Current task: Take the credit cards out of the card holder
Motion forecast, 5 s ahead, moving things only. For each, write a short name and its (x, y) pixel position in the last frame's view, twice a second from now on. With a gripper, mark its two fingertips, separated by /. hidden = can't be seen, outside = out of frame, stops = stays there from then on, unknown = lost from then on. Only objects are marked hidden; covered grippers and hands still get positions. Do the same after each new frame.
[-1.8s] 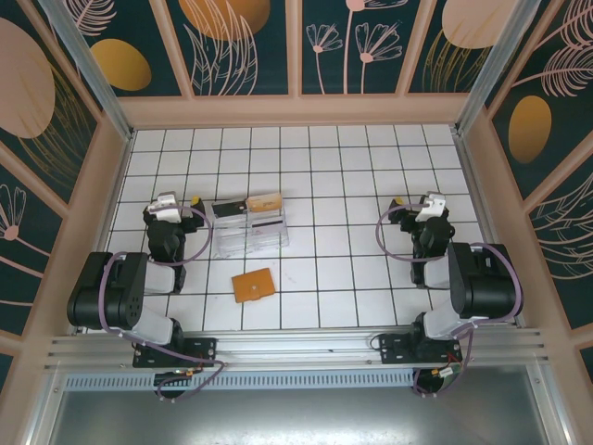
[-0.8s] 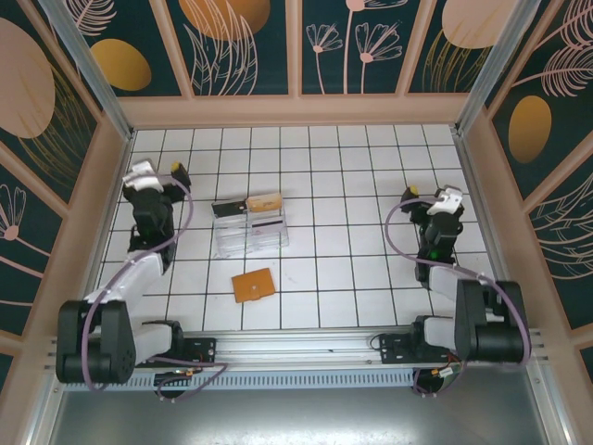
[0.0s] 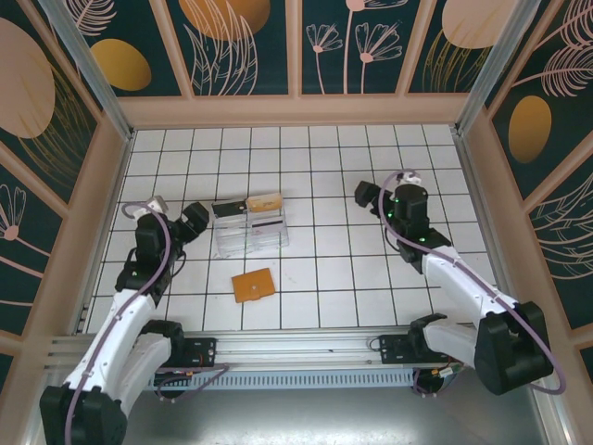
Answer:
tan leather card holder: (253, 285) (253, 285) (258, 284) (303, 277) (322, 273) (322, 270) (327, 260) (333, 251) (338, 241) (336, 239) (334, 236)
robot's left gripper: (177, 224)/(199, 208) (212, 267)/(231, 254) (240, 289)/(260, 278) (287, 280)/(309, 272) (277, 255)/(305, 248) (238, 238)/(267, 228) (233, 243)/(263, 233) (232, 243)/(262, 233) (233, 242)/(263, 233) (229, 242)/(259, 233) (235, 238)/(266, 231)
robot's right gripper: (364, 185)/(391, 196) (336, 196)/(366, 202) (341, 199)/(372, 205) (350, 200)/(381, 207) (332, 237)/(362, 241) (306, 284)/(338, 279) (321, 274)/(353, 271) (358, 256)/(390, 261) (341, 247)/(362, 257) (333, 234)/(353, 245) (325, 212)/(346, 219)

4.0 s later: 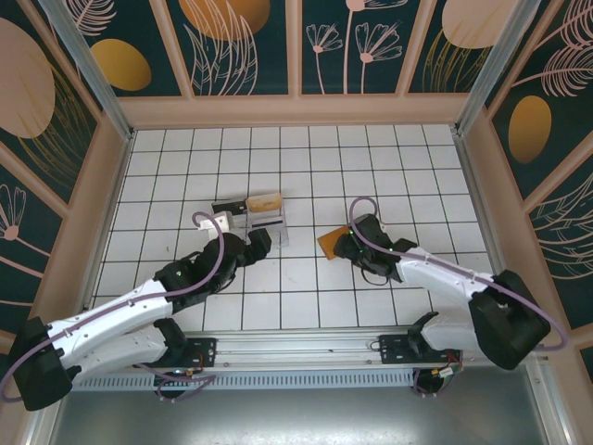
tan leather card holder: (338, 241) (336, 239) (334, 236) (332, 234) (332, 234) (328, 235) (318, 241) (318, 250) (320, 251) stops
robot's left gripper: (233, 242)/(263, 233) (229, 242)/(259, 233) (234, 238)/(266, 231) (238, 232)/(270, 225) (239, 233)/(271, 226) (241, 233)/(273, 226) (285, 235)/(286, 235) (307, 245)/(308, 244) (311, 252)/(312, 252) (315, 253)/(315, 252) (310, 249)/(311, 248)
robot's right gripper: (341, 247)/(362, 257) (333, 235)/(353, 246) (325, 212)/(346, 219) (334, 227)/(347, 227) (331, 231)/(342, 229) (335, 229)/(336, 229) (321, 237)/(321, 237) (319, 243)/(320, 243) (320, 244)/(321, 244) (332, 238)/(333, 238) (325, 244)/(333, 245)

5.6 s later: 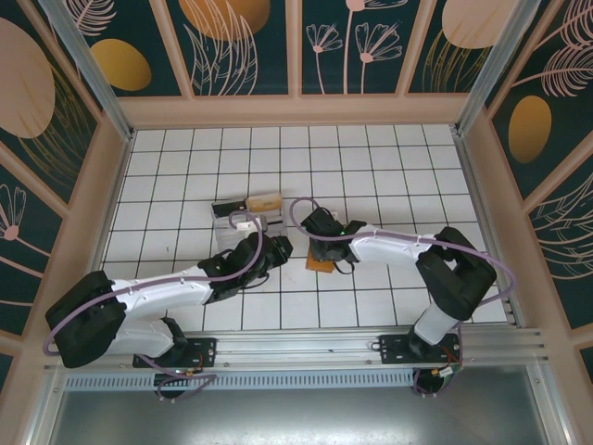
robot's left gripper: (284, 244)/(289, 242) (284, 244)/(289, 242) (296, 251)/(298, 250) (312, 256)/(314, 255) (318, 257)/(318, 257) (315, 258)/(316, 257) (299, 251)/(303, 249) (299, 254)/(303, 252) (310, 258)/(313, 256) stops
robot's right gripper: (319, 249)/(330, 248) (325, 248)/(328, 248) (324, 247)/(325, 247) (321, 249)/(322, 249) (327, 246)/(328, 246) (328, 245)/(337, 245) (321, 252)/(332, 251) (326, 250)/(328, 250) (326, 250)/(327, 250) (328, 250)/(329, 250) (345, 251)/(346, 251)

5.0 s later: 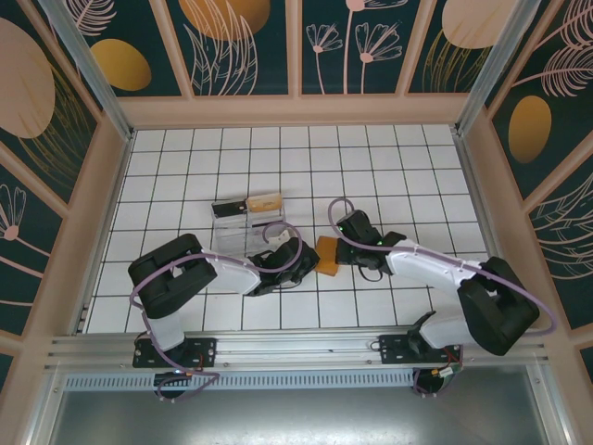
robot's left gripper: (315, 257)/(315, 257) (311, 255)/(321, 249) (285, 227)/(304, 218) (276, 229)/(295, 222) (277, 231)/(298, 224) (297, 247)/(313, 244) (269, 238)/(297, 228) (238, 243)/(264, 229) stops
robot's right gripper: (345, 251)/(345, 251) (346, 247)/(347, 247) (325, 238)/(326, 238) (328, 234)/(329, 234) (361, 244)/(365, 244) (359, 248)/(362, 248) (320, 260)/(335, 257) (311, 262)/(330, 257) (313, 266)/(330, 260) (328, 260)/(332, 259) (329, 254)/(339, 251)

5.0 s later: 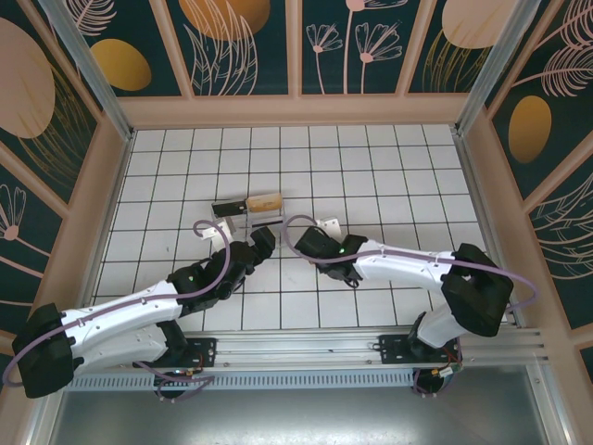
tan leather card holder: (322, 254) (321, 253) (323, 252) (305, 258) (302, 256) (321, 251) (325, 253) (308, 258) (314, 256) stops
robot's left gripper: (239, 245)/(266, 231) (239, 245)/(266, 231) (239, 245)/(266, 231) (239, 245)/(266, 231) (241, 244)/(268, 232) (266, 246)/(286, 240) (284, 240)/(299, 237) (298, 244)/(305, 242) (313, 256)/(317, 255) (313, 258)/(315, 258) (308, 261)/(310, 261)
robot's right gripper: (329, 253)/(340, 250) (326, 265)/(339, 259) (334, 262)/(334, 262) (316, 258)/(316, 258) (319, 254)/(319, 254) (342, 262)/(343, 262) (335, 260)/(336, 260) (326, 254)/(327, 254) (339, 258)/(340, 258) (339, 265)/(345, 266) (340, 262)/(345, 263)

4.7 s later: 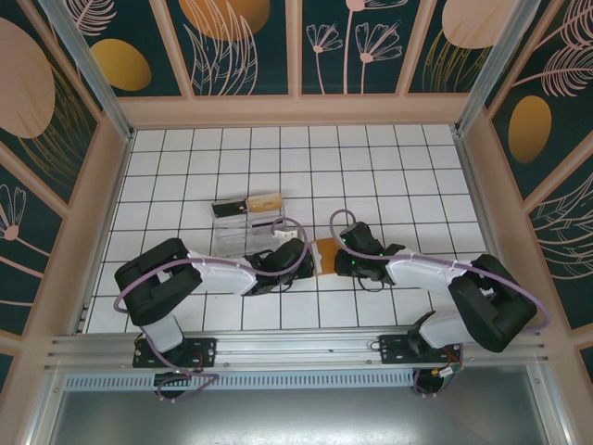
tan leather card holder: (316, 258) (314, 257) (312, 256) (310, 256) (306, 256) (304, 257) (303, 255) (306, 255) (311, 255) stops
robot's left gripper: (308, 262)/(310, 261) (308, 260)/(310, 260) (309, 260)/(310, 260) (312, 262)/(313, 261) (307, 253)/(311, 252) (285, 261)/(287, 260) (280, 265)/(282, 265) (282, 263)/(284, 263) (285, 261)/(286, 261) stops
robot's right gripper: (339, 264)/(345, 264) (339, 259)/(342, 259) (329, 256)/(330, 256) (325, 254)/(326, 254) (323, 256)/(324, 256) (318, 257)/(319, 257) (308, 251)/(309, 251) (311, 251)/(314, 251) stops

